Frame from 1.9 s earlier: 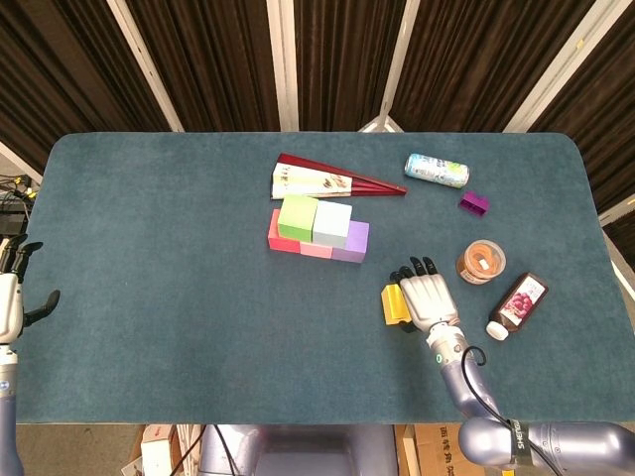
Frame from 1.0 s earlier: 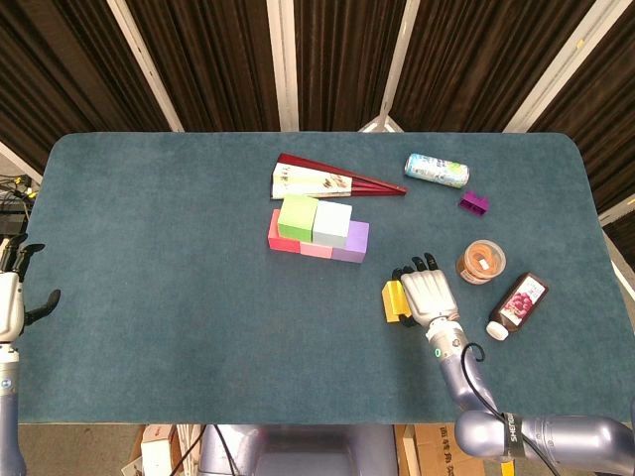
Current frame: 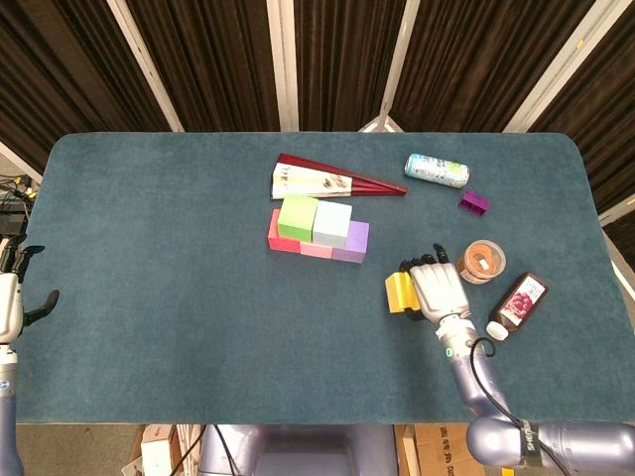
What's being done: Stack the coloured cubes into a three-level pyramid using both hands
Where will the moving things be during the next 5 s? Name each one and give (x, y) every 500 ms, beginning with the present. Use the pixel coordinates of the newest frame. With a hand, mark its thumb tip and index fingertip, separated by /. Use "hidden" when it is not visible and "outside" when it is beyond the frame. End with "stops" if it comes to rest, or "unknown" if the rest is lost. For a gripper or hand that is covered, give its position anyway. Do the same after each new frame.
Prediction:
yellow cube: (403, 292) (433, 244) (395, 228) (349, 214) (342, 208) (331, 207) (318, 206) stops
left robot hand: (57, 292)/(44, 248) (52, 299)/(41, 254) (56, 306)/(46, 259) (65, 308)/(57, 261) (71, 308)/(65, 262) (73, 308)/(68, 262) (72, 308)/(67, 261) (70, 307)/(63, 260) stops
right robot hand: (407, 310)/(401, 269) (436, 267)/(434, 219) (395, 248)/(390, 196) (343, 232)/(341, 182) (337, 226)/(335, 178) (326, 224)/(323, 179) (313, 224)/(309, 179) (305, 222)/(301, 177) (305, 220)/(301, 176) (309, 220)/(305, 176) (310, 221)/(307, 177)

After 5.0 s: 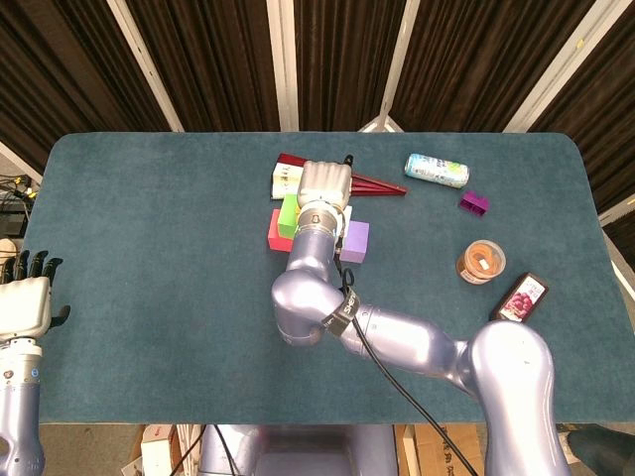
right robot hand: (310, 221)/(307, 177) (308, 222)/(304, 178) (309, 221)/(307, 175) (308, 222)/(306, 174) (308, 223)/(306, 174) (305, 225)/(305, 173) (302, 228)/(306, 159) (299, 234)/(306, 152) (325, 235)/(329, 145) (325, 254)/(329, 166) (329, 230)/(345, 152)

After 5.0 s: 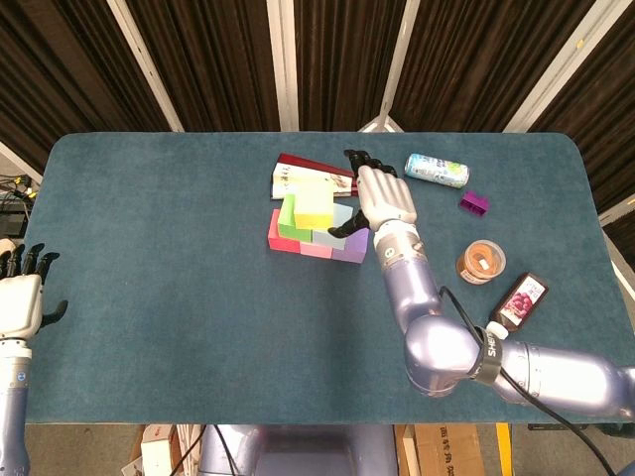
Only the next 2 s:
left robot hand: (65, 301)/(59, 255) (65, 301)/(58, 255) (85, 307)/(84, 261) (85, 305)/(84, 259) (80, 305)/(76, 258)
right robot hand: (329, 230)/(345, 152) (363, 249)/(378, 169) (410, 291)/(419, 207) (447, 342)/(461, 266) (474, 346)/(488, 278)

